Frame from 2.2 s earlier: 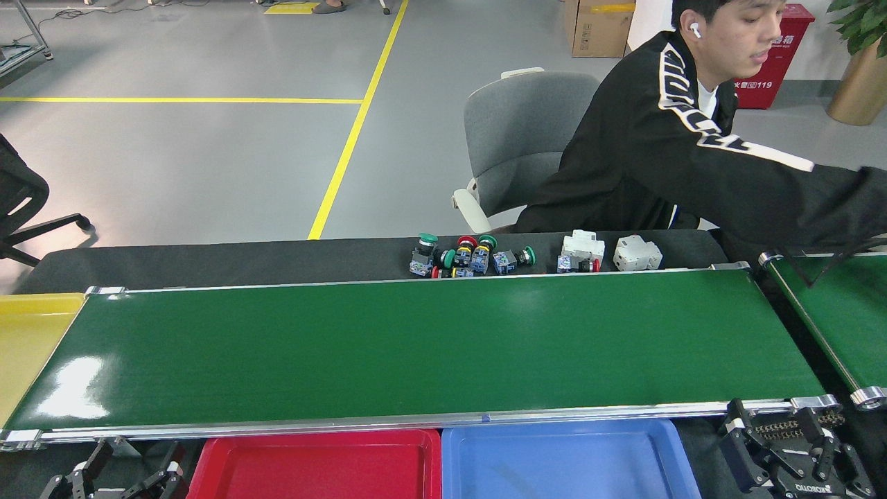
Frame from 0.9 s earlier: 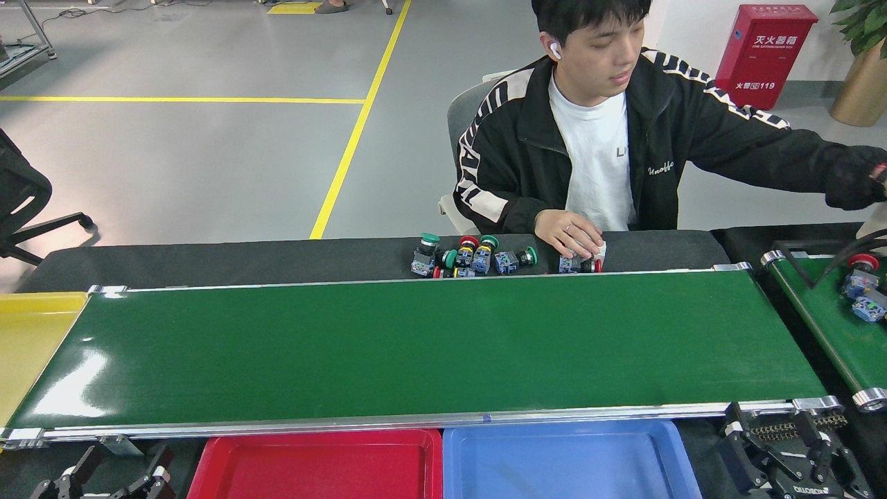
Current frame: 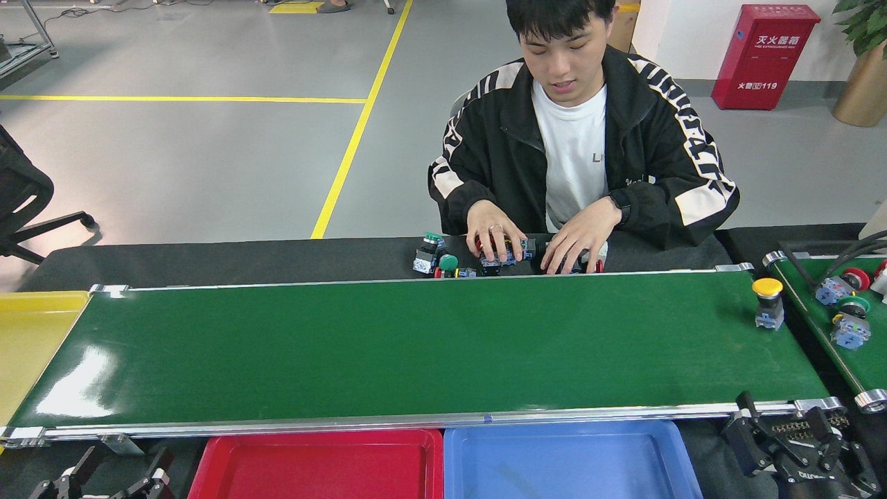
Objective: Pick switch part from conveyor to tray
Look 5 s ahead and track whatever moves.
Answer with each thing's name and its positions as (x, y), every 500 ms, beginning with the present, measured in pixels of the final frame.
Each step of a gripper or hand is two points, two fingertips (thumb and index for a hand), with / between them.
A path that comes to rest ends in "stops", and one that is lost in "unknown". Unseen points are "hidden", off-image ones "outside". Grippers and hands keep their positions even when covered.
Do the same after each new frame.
green push-button switch: (851, 323) (789, 327) (768, 331) (736, 330) (697, 328) (522, 351) (384, 473) (345, 490) (343, 491) (348, 488) (354, 487)
yellow push-button switch: (768, 304) (719, 304) (695, 305) (671, 306) (645, 308) (616, 308) (587, 308) (557, 308) (527, 308) (509, 309) (490, 309)
red push-button switch: (841, 287) (832, 299) (778, 299) (755, 308) (722, 304) (695, 305) (665, 305) (635, 304) (603, 305) (588, 308) (557, 320)
white circuit breaker: (884, 280) (870, 291) (857, 299) (848, 312) (821, 320) (779, 331) (750, 333) (719, 331) (686, 330) (669, 334) (650, 336)
white circuit breaker: (585, 252) (605, 251) (626, 248) (629, 245) (630, 245) (631, 244) (622, 241) (640, 233) hidden hidden hidden
red push-button switch: (489, 255) (527, 254) (541, 251) (670, 191) hidden (875, 317) (837, 327) (768, 343) (729, 343) (711, 349) (690, 353)
green push-button switch: (504, 252) (541, 251) (557, 248) (683, 184) hidden (881, 297) (859, 303) (822, 319) (769, 337) (753, 344) (733, 349)
green push-button switch: (529, 249) (563, 242) (581, 240) (704, 153) hidden hidden (877, 296) (848, 291) (810, 298) (772, 304) (727, 293)
red push-button switch: (582, 265) (615, 263) (637, 261) (639, 259) (639, 259) (637, 259) (629, 256) (651, 248) hidden (876, 285) (867, 299)
red push-button switch: hidden hidden hidden hidden hidden (624, 244) (604, 248) (692, 256) (880, 258) hidden hidden
green push-button switch: (427, 254) (431, 252) (434, 252) (434, 252) (434, 252) (434, 252) (434, 252) (428, 253) (424, 255) (433, 254) (445, 255)
human hand on the left: (524, 238)/(520, 258) (551, 236)/(558, 252) (566, 236)/(573, 251) (684, 164)/(707, 169) outside (656, 189)/(650, 207) (564, 243)/(569, 260) (681, 238)/(685, 256) (831, 222)/(849, 240) (690, 221)/(696, 236) (496, 262)/(472, 274)
human hand on the right: (552, 241)/(543, 268) (587, 235)/(580, 253) (614, 229)/(606, 242) (619, 225)/(611, 237) (621, 224)/(612, 235) (624, 223)/(615, 237) (604, 231)/(605, 258) (621, 243)/(642, 258) outside (795, 200)/(825, 196) (675, 234)/(698, 252)
robot's left gripper: (101, 453)/(167, 455) (109, 455)/(174, 458) (123, 447)/(187, 451) (130, 447)/(192, 453) (129, 447)/(192, 453) (130, 450)/(193, 455) (132, 452)/(194, 456) (129, 454)/(192, 458) (124, 457)/(188, 460) (133, 453)/(196, 457) (146, 446)/(208, 452)
robot's right gripper: (812, 413)/(747, 399) (794, 375)/(732, 359) (769, 364)/(710, 348) (757, 347)/(719, 336) (722, 334)/(721, 333) (512, 363)/(508, 365) (444, 405)/(398, 445) (672, 357)/(610, 356) (699, 387)/(635, 387) (608, 326)/(555, 327) (577, 309)/(572, 309)

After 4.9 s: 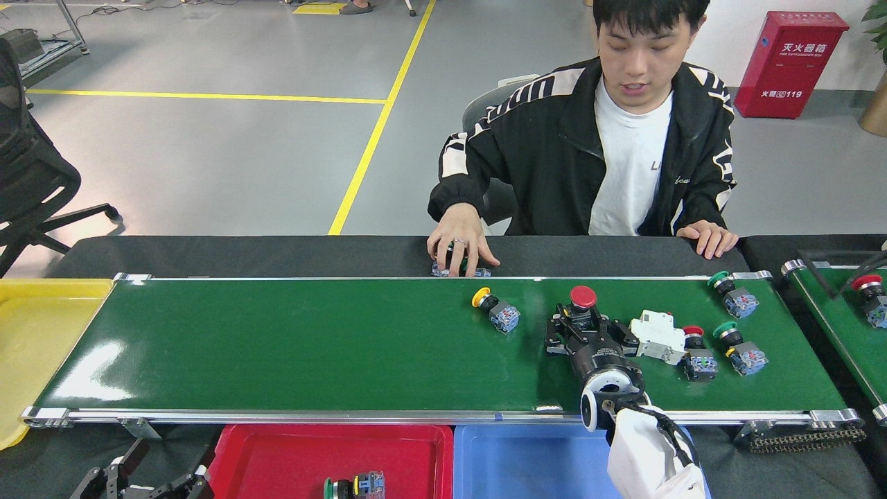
green push-button switch: (355, 487) (349, 488) (341, 490) (328, 493) (322, 494) (326, 492) (330, 491) stops
yellow push-button switch: (496, 309) (462, 309) (429, 309) (394, 311) (362, 313) (345, 309) (327, 337) (282, 437) (293, 476) stops
red push-button switch: (581, 310) (453, 363) (405, 442) (391, 482) (385, 483) (389, 480) (395, 480) (396, 482) (402, 485) stops
white circuit breaker: (657, 337) (620, 335) (587, 332) (550, 330) (516, 328) (498, 326) (482, 325) (458, 326) (436, 328) (405, 329) (376, 330)
white circuit breaker: hidden (874, 308) (857, 315) (812, 320) (761, 325) (740, 334) (723, 341) (701, 345) (681, 349) (648, 349) (617, 348)
red push-button switch: (697, 353) (660, 350) (625, 349) (587, 346) (554, 341) (537, 337) (514, 337) (458, 376) (393, 450) (384, 453) (383, 453)
green push-button switch: (740, 349) (702, 346) (668, 343) (629, 340) (594, 337) (572, 337) (554, 339) (528, 343) (506, 345) (475, 345) (445, 346)
green push-button switch: (733, 294) (697, 292) (664, 289) (627, 287) (593, 285) (573, 288) (557, 290) (536, 292) (517, 294) (487, 294) (460, 294)
red push-button switch: (872, 299) (843, 298) (807, 301) (742, 295) (680, 281) (645, 284) (628, 288) (607, 290) (589, 292) (560, 292) (532, 292)
red push-button switch: hidden hidden hidden (840, 298) (795, 301) (773, 319) (758, 332) (735, 337) (717, 342) (683, 340) (653, 340)
green push-button switch: (443, 255) (453, 257) (656, 239) (858, 245) (861, 288) (836, 286) (807, 297) (764, 318) (746, 324) (714, 322) (684, 322)
red push-button switch: (470, 272) (482, 268) (678, 245) (870, 223) hidden (865, 315) (850, 322) (820, 334) (803, 363) (768, 365) (736, 366)
green push-button switch: (459, 256) (467, 258) (542, 256) hidden hidden (866, 265) (857, 275) (852, 289) (854, 307) (814, 328) (763, 345)
human hand on the left: (498, 263)/(470, 274) (490, 257)/(479, 273) (670, 245)/(673, 249) (847, 216)/(878, 219) (757, 210)/(779, 225) (564, 208)/(573, 226) (484, 234)/(494, 243) (495, 233)/(503, 243) stops
human hand on the right: (676, 234)/(700, 252) (667, 232)/(692, 250) (663, 230)/(686, 247) outside (651, 234)/(669, 237) (623, 228)/(657, 229) (592, 228)/(615, 234) (575, 226)/(588, 236) (585, 228)/(597, 238) (579, 227)/(592, 236) (577, 226)/(590, 236)
robot's left gripper: (146, 446)/(208, 452) (190, 412)/(249, 425) (281, 351)/(336, 367) (340, 341)/(393, 356) (349, 307)/(401, 318) (349, 313)/(368, 316) (338, 327)/(345, 328) (266, 459)/(287, 471) (222, 453)/(276, 478) (159, 429)/(223, 426) (256, 374)/(312, 383)
robot's right gripper: (580, 310)/(575, 310) (471, 344)/(466, 346) (430, 393)/(378, 425) (590, 325)/(532, 327) (608, 374)/(547, 374) (541, 340)/(529, 340) (529, 330)/(520, 331) (464, 387)/(453, 390) (434, 429)/(378, 466) (569, 358)/(508, 361) (601, 369)/(537, 369)

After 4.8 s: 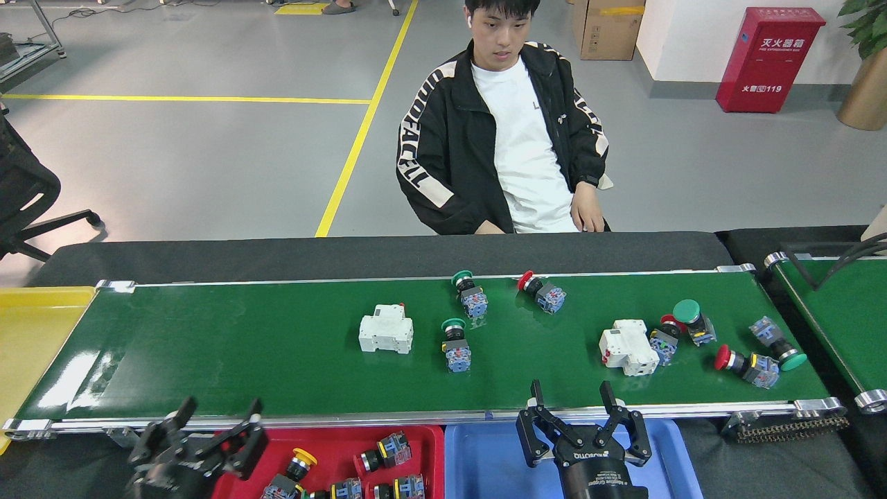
white circuit breaker: (387, 330) (362, 330) (350, 324) (348, 320) (273, 354) (273, 407) (439, 453) (528, 487) (538, 498) stops
white circuit breaker: (628, 348) (603, 348) (577, 345) (558, 329) (562, 367) (654, 441) (654, 477) (640, 483) (643, 484) stops
green push-button switch: (456, 345) (430, 346) (401, 347) (389, 341) (362, 342) (334, 345) (300, 347) (266, 349) (241, 348) (217, 346) (196, 343)
green push-button switch: (470, 294) (447, 294) (422, 294) (397, 294) (369, 295) (344, 296) (312, 299) (281, 301) (258, 299) (237, 298) (218, 297)
red push-button switch: (542, 292) (519, 292) (494, 292) (469, 292) (441, 294) (417, 295) (385, 296) (354, 299) (331, 298) (308, 297) (288, 296)
red push-button switch: (664, 340) (639, 341) (611, 335) (589, 321) (562, 316) (535, 320) (503, 321) (471, 320) (445, 322) (420, 322) (397, 322)
green push-button switch: (694, 322) (669, 323) (638, 322) (616, 318) (588, 316) (563, 319) (530, 319) (496, 320) (471, 322) (445, 322) (422, 321)
red push-button switch: (747, 365) (721, 367) (691, 367) (661, 367) (631, 367) (603, 371) (569, 370) (534, 370) (507, 371) (481, 365) (447, 363)
green push-button switch: (778, 344) (745, 347) (715, 348) (687, 349) (657, 349) (632, 351) (598, 350) (564, 350) (539, 353) (512, 352) (489, 349)
robot's left gripper: (189, 405)/(250, 406) (298, 355)/(352, 366) (321, 328)/(372, 338) (345, 323)/(356, 326) (267, 359)/(276, 360) (249, 421)/(258, 424) (421, 415)/(429, 427) (506, 461)/outside (175, 405)/(233, 418) (107, 466)/(175, 457) (158, 370)/(214, 362)
robot's right gripper: (603, 388)/(539, 387) (600, 368)/(537, 367) (610, 362)/(550, 360) (560, 332)/(550, 332) (564, 364)/(552, 366) (691, 448)/(671, 461) (691, 454)/(645, 481) (703, 435)/(655, 459) (693, 380)/(634, 383) (563, 362)/(510, 377) (529, 346)/(479, 360)

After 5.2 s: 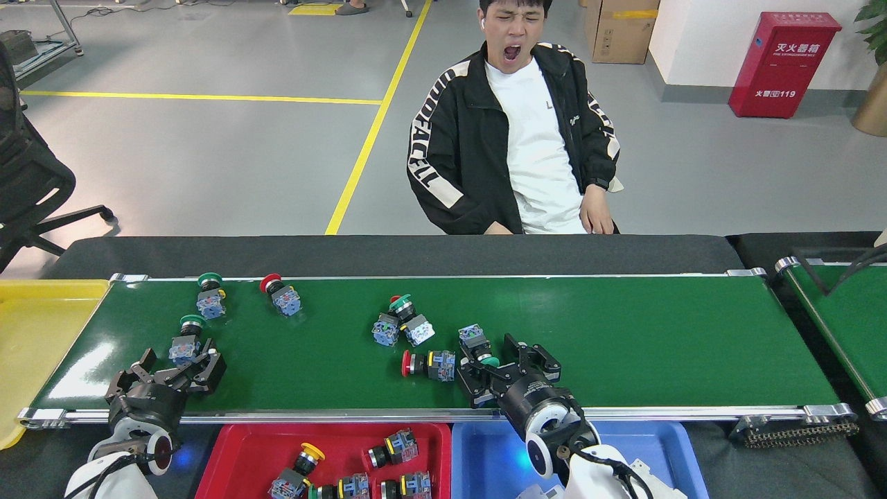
yellow push-button switch: (297, 473) (295, 474) (295, 474) (293, 476) (287, 477) (282, 480) (280, 480) (281, 480) (285, 479) (284, 475) (278, 474)
green push-button switch: (187, 341) (177, 345) (297, 450) (341, 469) (339, 459) stops
green push-button switch: (211, 297) (183, 297) (157, 298) (129, 300) (96, 306) (55, 318) (24, 340) (24, 339) (26, 335) stops
red push-button switch: (280, 295) (252, 295) (227, 297) (200, 298) (168, 302) (131, 307) (101, 309) (76, 313) (58, 323) stops
red push-button switch: (388, 322) (359, 323) (331, 324) (302, 326) (269, 329) (233, 333) (201, 336) (174, 337) (153, 338) (130, 337) (104, 337)
green push-button switch: (412, 320) (383, 320) (353, 322) (325, 323) (291, 326) (255, 329) (223, 331) (196, 332) (172, 332) (148, 330) (122, 331)
red push-button switch: (428, 365) (397, 366) (367, 366) (336, 368) (303, 371) (265, 375) (230, 376) (190, 381) (200, 429) (268, 493) hidden
green push-button switch: (480, 348) (461, 348) (409, 476) (409, 483) stops
human hand on the left: (509, 234)/(517, 244) (507, 234)/(516, 244) (507, 234)/(516, 244) (505, 234)/(513, 243) (498, 233)/(506, 242) (493, 231)/(501, 241) (489, 231)/(498, 241) (491, 231)/(499, 241) (495, 232)/(503, 242) stops
human hand on the right: (586, 229)/(599, 238) (585, 229)/(597, 238) (586, 229)/(599, 238) (583, 228)/(595, 238) (576, 227)/(589, 237) (569, 225)/(581, 234) (565, 225)/(578, 234) (567, 225)/(579, 234) (572, 225)/(584, 235) stops
robot's left gripper: (162, 352)/(209, 344) (181, 347)/(185, 346) (290, 448)/(294, 452) (286, 444)/(326, 488) (111, 463)/(175, 461) (120, 416)/(184, 413) (186, 391)/(243, 394) (191, 360)/(205, 360) (216, 424)/(225, 428) (277, 478)/outside (171, 450)/(223, 469)
robot's right gripper: (491, 341)/(480, 344) (463, 342)/(459, 343) (441, 423)/(403, 472) (588, 310)/(536, 316) (707, 378)/(644, 372) (718, 397)/(653, 390) (718, 403)/(653, 396) (717, 404)/(652, 397) (716, 404)/(652, 397) (716, 404)/(652, 398) (716, 412)/(652, 405)

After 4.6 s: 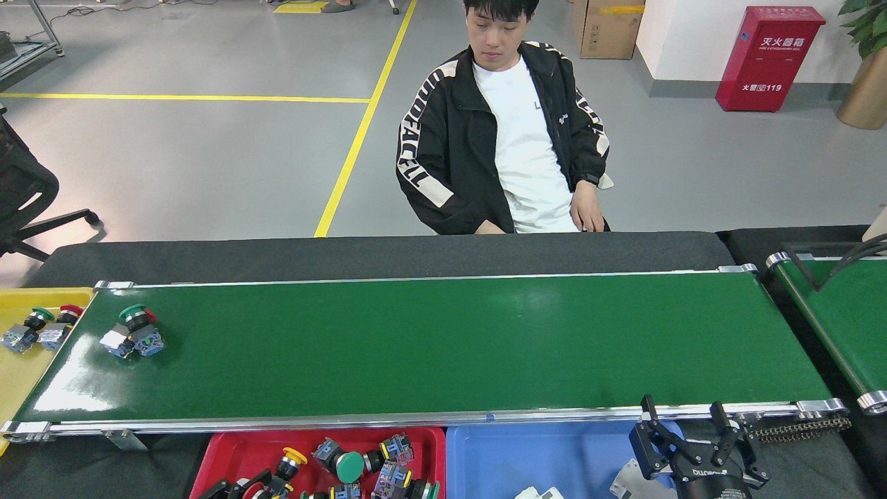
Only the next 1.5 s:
red push-button switch: (58, 328) (58, 328) (51, 335) (41, 338)
red push-button switch: (123, 337) (97, 337) (70, 338) (28, 347)
green push-button switch: (141, 330) (115, 331) (84, 334) (43, 346)
human hand on the right: (577, 226)/(589, 236) (577, 226)/(589, 236) (573, 226)/(586, 236) (548, 226)/(555, 236)
robot's left gripper: (274, 480)/outside (131, 450)/(188, 463) (83, 447)/(148, 446) (77, 451)/(143, 450)
robot's right gripper: (716, 407)/(652, 401) (716, 411)/(652, 404) (719, 390)/(654, 384) (721, 385)/(655, 379)

